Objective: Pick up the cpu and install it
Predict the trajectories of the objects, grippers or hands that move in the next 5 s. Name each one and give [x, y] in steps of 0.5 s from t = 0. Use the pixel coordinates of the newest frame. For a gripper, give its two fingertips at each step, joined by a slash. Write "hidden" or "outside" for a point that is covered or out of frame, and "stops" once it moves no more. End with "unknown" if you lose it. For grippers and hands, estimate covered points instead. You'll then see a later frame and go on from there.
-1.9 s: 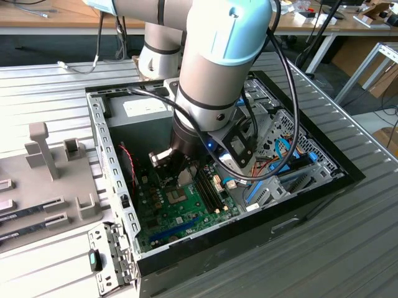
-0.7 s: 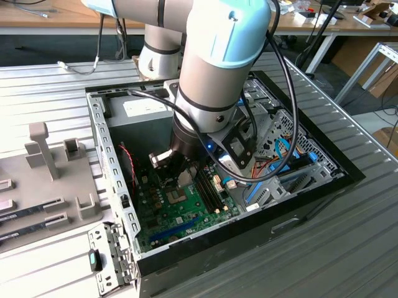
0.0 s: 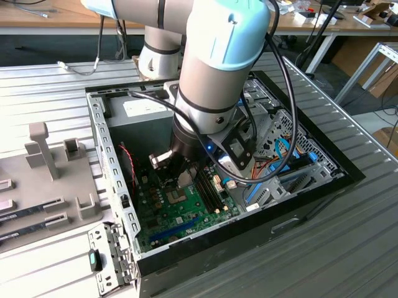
silver square CPU: [183, 179] [184, 179] [184, 180] [184, 180] [184, 181] [185, 181] [185, 182] [187, 181] [190, 180] [193, 179] [195, 179]
gripper: [192, 177]/[175, 182] [192, 177]/[175, 183] [192, 178]/[175, 183] [192, 178]/[175, 184] [192, 178]/[175, 184] [192, 179]/[175, 185] [193, 179]/[176, 185] [196, 178]/[179, 183] [200, 177]/[183, 182] stops

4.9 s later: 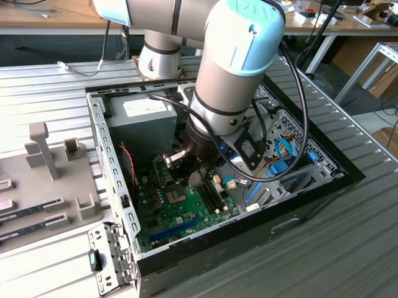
silver square CPU: [195, 179] [195, 179] [195, 178] [195, 178] [196, 178] [195, 177] [195, 176] [192, 176] [189, 177] [186, 178] [183, 179]
gripper: [202, 176]/[185, 182] [203, 176]/[186, 181] [203, 176]/[186, 181] [203, 176]/[186, 181] [204, 175]/[187, 181] [204, 175]/[187, 180] [202, 174]/[185, 179] [198, 174]/[181, 179] [193, 177]/[176, 182] stops

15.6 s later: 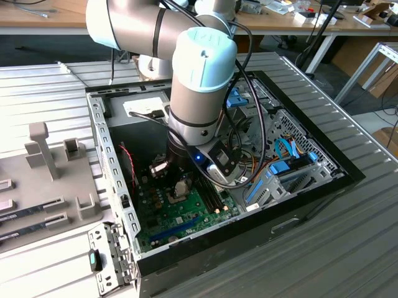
gripper: [189, 187]/[173, 192] [189, 187]/[173, 192] [185, 187]/[169, 192] [184, 189]/[168, 194] stops

